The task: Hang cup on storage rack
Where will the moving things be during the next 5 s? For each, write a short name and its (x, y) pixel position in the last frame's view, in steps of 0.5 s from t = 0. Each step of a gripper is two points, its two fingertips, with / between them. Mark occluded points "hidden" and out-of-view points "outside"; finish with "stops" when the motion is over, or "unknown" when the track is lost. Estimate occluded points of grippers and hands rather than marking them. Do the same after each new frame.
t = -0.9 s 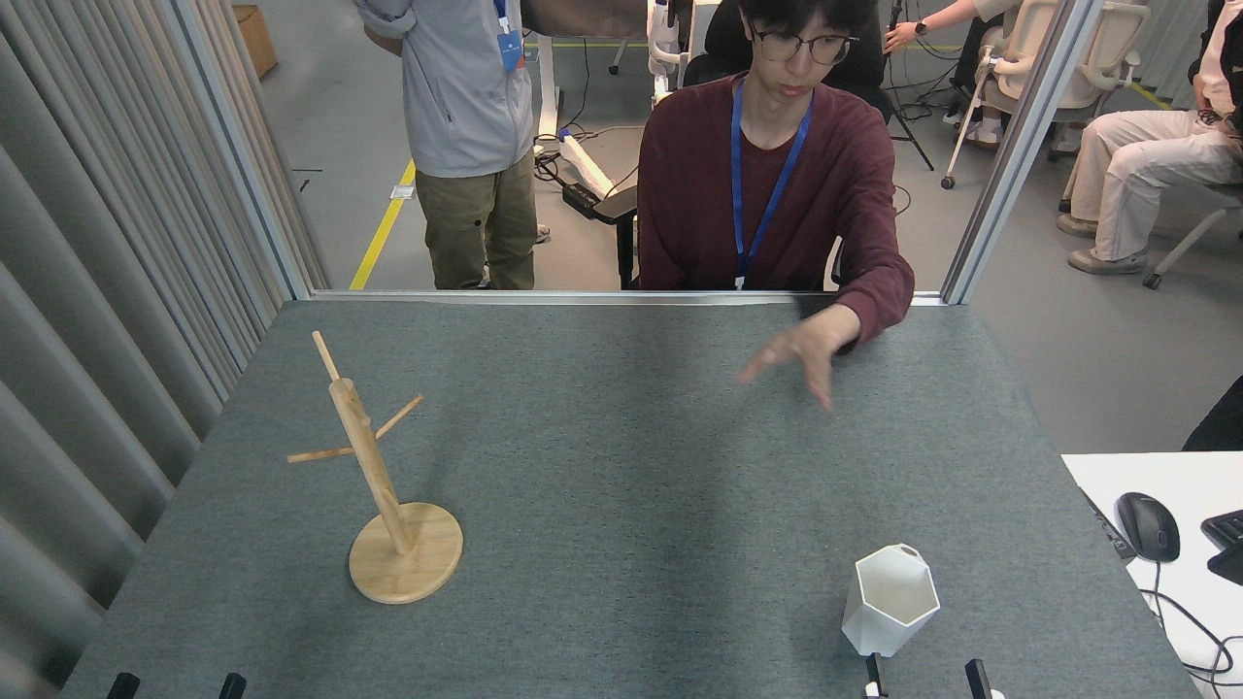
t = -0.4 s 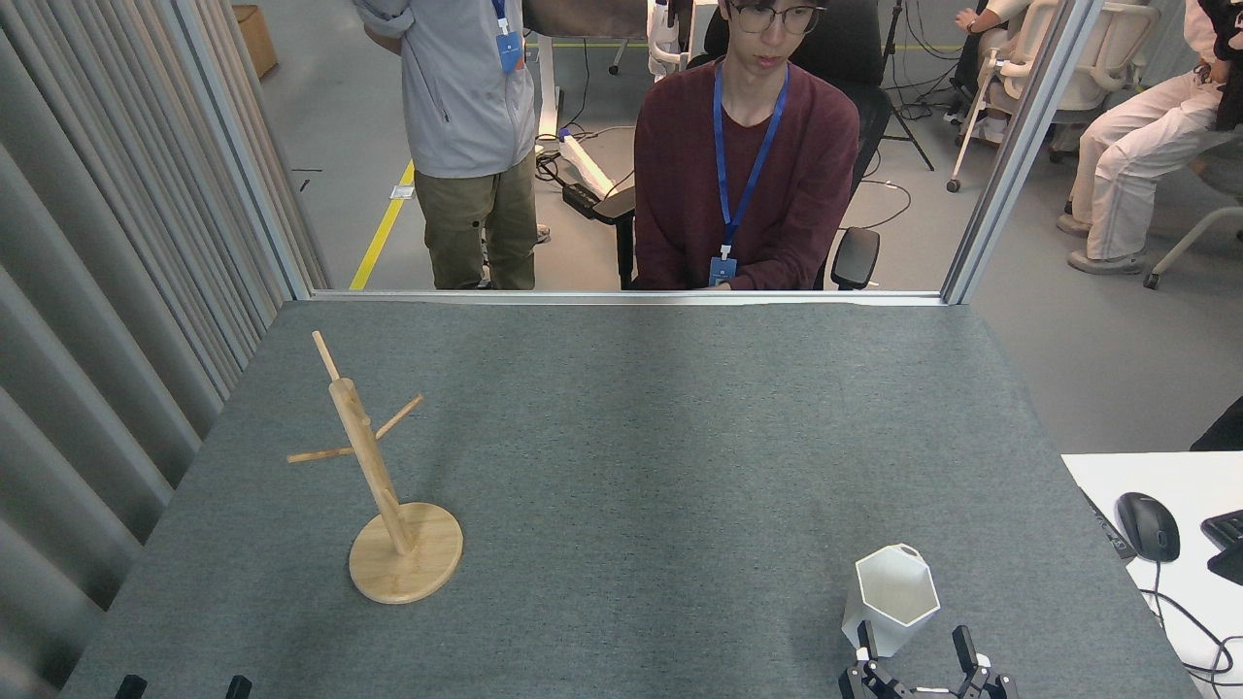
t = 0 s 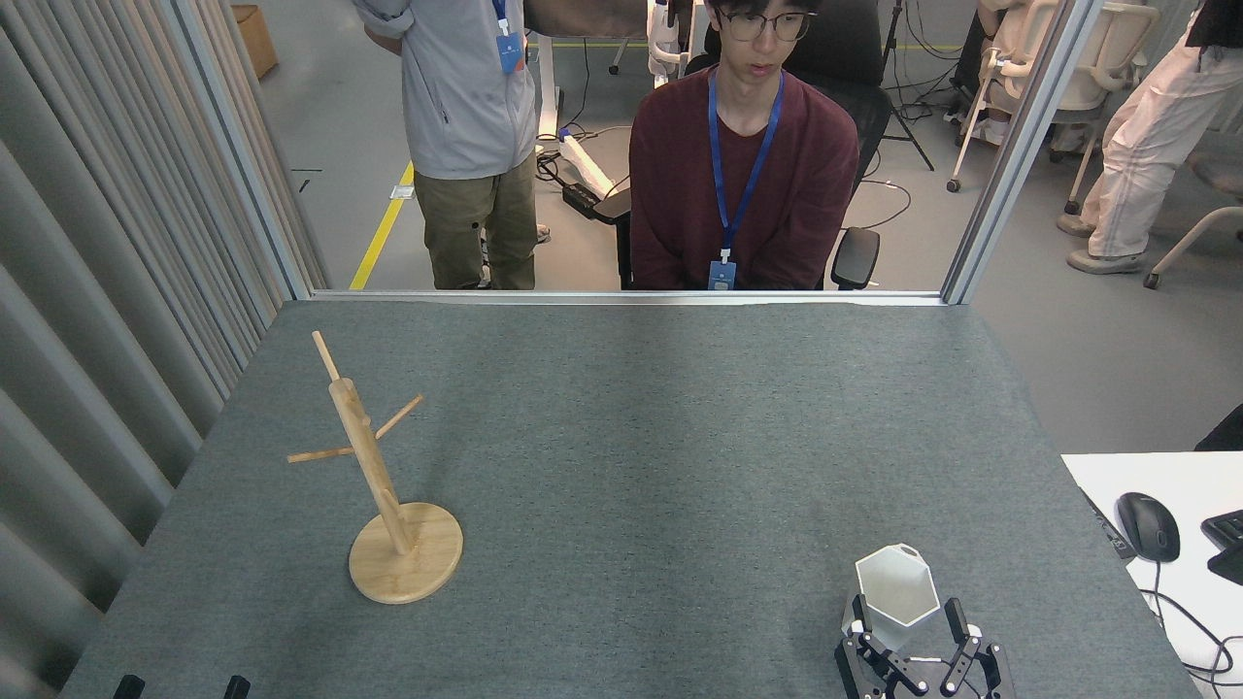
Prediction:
white hexagonal cup: (889, 600) (893, 596) (794, 483) (587, 529) (550, 574) (534, 600) (532, 596) (417, 588) (242, 562) (305, 520) (326, 502)
robot's left gripper: (142, 672)/(238, 672) (143, 662)/(239, 663) (399, 610)/(474, 652) (480, 605)/(552, 655) (526, 574)/(598, 630) (562, 570)/(584, 587) (562, 570)/(586, 588) (444, 558)/(471, 570) (223, 517)/(255, 524) (293, 474)/(324, 486) (288, 480)/(364, 512)
robot's right gripper: (941, 597)/(857, 598) (909, 584)/(863, 585) (794, 466)/(746, 477) (602, 521)/(551, 548) (555, 573)/(505, 606) (571, 595)/(481, 657) (622, 478)/(514, 521) (856, 566)/(765, 575) (891, 598)/(798, 603) (901, 602)/(809, 605) (900, 602)/(808, 603)

